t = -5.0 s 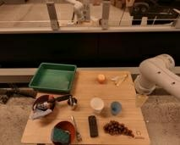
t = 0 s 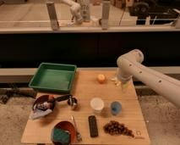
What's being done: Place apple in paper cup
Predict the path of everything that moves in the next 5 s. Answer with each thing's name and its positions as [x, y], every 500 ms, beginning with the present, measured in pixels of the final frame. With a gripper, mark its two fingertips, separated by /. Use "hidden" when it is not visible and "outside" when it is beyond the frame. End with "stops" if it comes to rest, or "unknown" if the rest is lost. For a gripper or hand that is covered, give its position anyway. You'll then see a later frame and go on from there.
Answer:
robot's right gripper: [124, 89]/[114, 74] [123, 88]/[113, 73] [123, 85]/[112, 71] [121, 83]/[110, 70] [120, 81]/[109, 68] [118, 80]/[107, 68] [116, 79]/[105, 67] [114, 79]/[103, 67] [112, 80]/[101, 68] [111, 80]/[99, 70] [109, 81]/[98, 71]

